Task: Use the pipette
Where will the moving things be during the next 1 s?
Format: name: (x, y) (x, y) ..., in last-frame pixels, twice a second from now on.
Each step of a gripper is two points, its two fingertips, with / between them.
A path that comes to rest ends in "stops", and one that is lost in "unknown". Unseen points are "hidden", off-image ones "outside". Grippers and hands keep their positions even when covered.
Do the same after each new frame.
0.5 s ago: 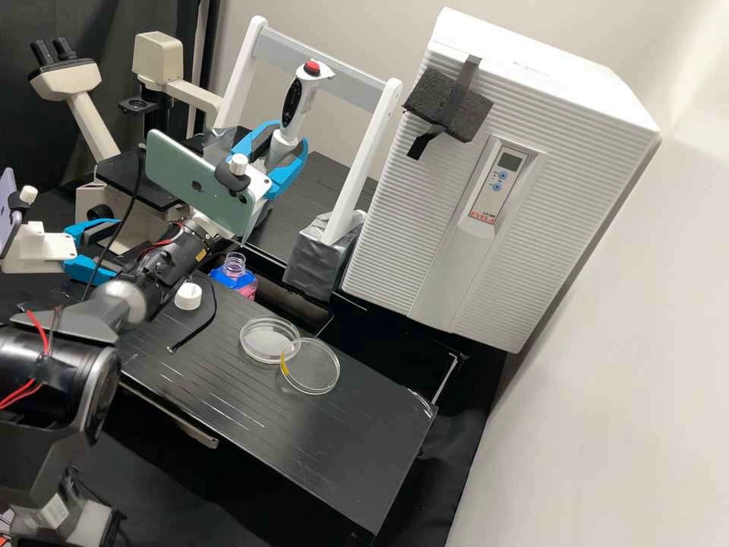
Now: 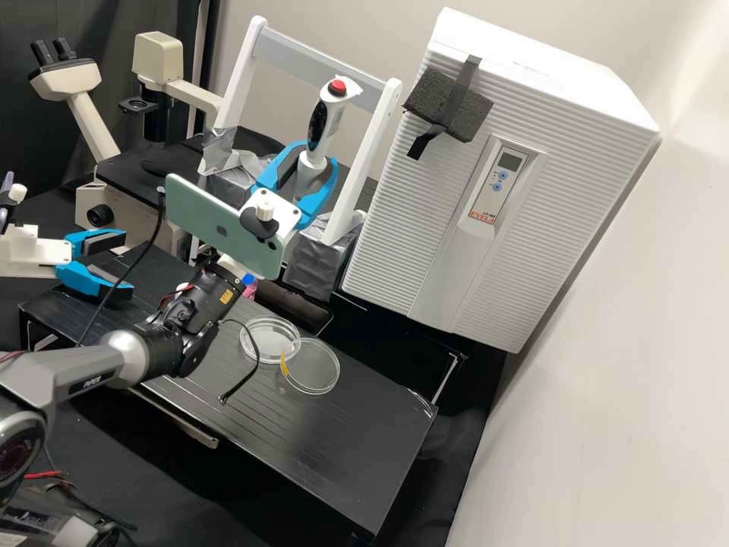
white pipette with red button: (310, 163) (318, 193) (322, 201)
robot's right gripper: (331, 168)/(306, 153) (335, 200)/(311, 185) (342, 209)/(318, 194)

